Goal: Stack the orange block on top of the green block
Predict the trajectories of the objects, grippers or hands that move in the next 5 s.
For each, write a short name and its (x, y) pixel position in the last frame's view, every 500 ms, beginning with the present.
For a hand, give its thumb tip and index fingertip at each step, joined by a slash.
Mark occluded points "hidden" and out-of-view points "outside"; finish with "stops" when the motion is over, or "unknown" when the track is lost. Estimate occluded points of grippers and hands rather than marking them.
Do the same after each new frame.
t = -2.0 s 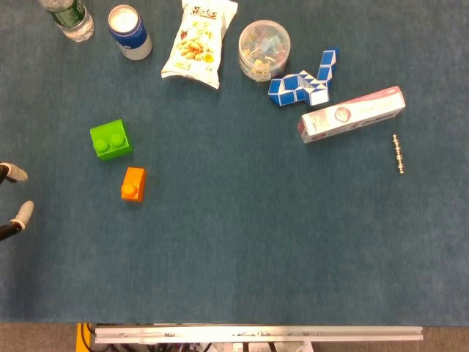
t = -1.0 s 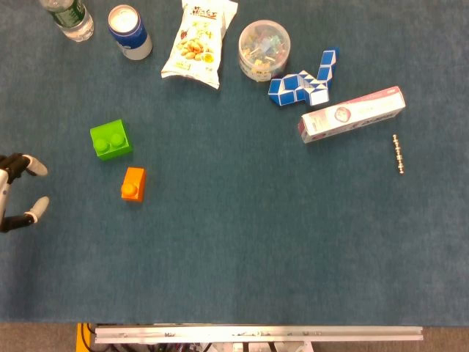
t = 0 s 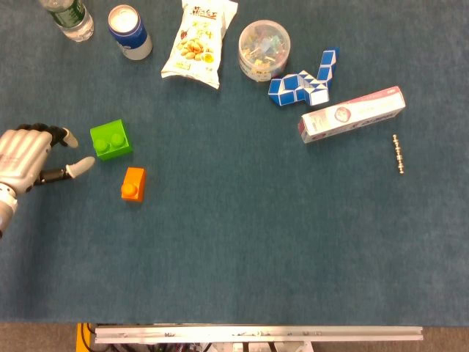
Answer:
green block: (111, 140) (111, 140) (115, 140) (138, 137) (171, 134) (187, 131) stops
left robot hand: (94, 159)/(76, 146) (91, 153)/(68, 142) (111, 152)/(89, 141) (140, 149)/(117, 137) (173, 148)/(152, 130) (184, 146)/(166, 121) (174, 151)/(159, 120) (147, 171)/(145, 131) (123, 199)/(141, 149) (136, 209)/(160, 151) (137, 206)/(163, 147)

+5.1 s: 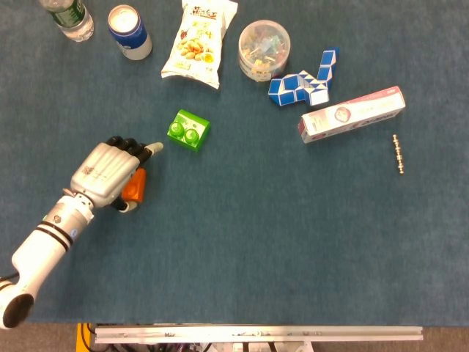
orange block: (133, 184) (138, 171) (140, 166) (139, 168) (138, 169) (134, 174) (134, 174) (134, 174) (134, 175) (137, 171) (158, 161)
left robot hand: (136, 205)/(163, 146) (147, 188)/(169, 129) (148, 185)/(169, 126) (130, 202)/(158, 152) (130, 202)/(160, 157) (120, 205)/(145, 166) (129, 193)/(144, 161) (133, 189)/(140, 165) (138, 188)/(142, 167) (144, 183)/(145, 162) (165, 174)/(167, 153)

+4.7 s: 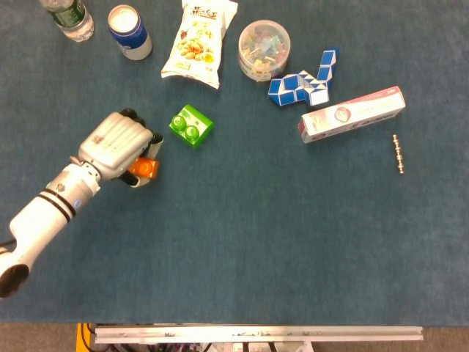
orange block: (142, 167) (169, 158) (193, 144) (200, 136) (202, 131) (191, 126) stops
left robot hand: (149, 180)/(150, 158) (175, 171)/(179, 150) (196, 158)/(202, 136) (203, 150)/(210, 129) (204, 144)/(213, 125) (191, 140)/(200, 120) stops

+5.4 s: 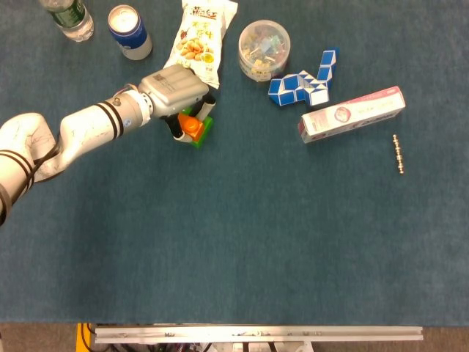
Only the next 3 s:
left robot hand: (191, 139)/(199, 120) (191, 140)/(199, 120) (191, 142)/(198, 122) (189, 136)/(210, 103) (176, 121)/(207, 70) (123, 113)/(134, 52) (66, 122)/(62, 59)

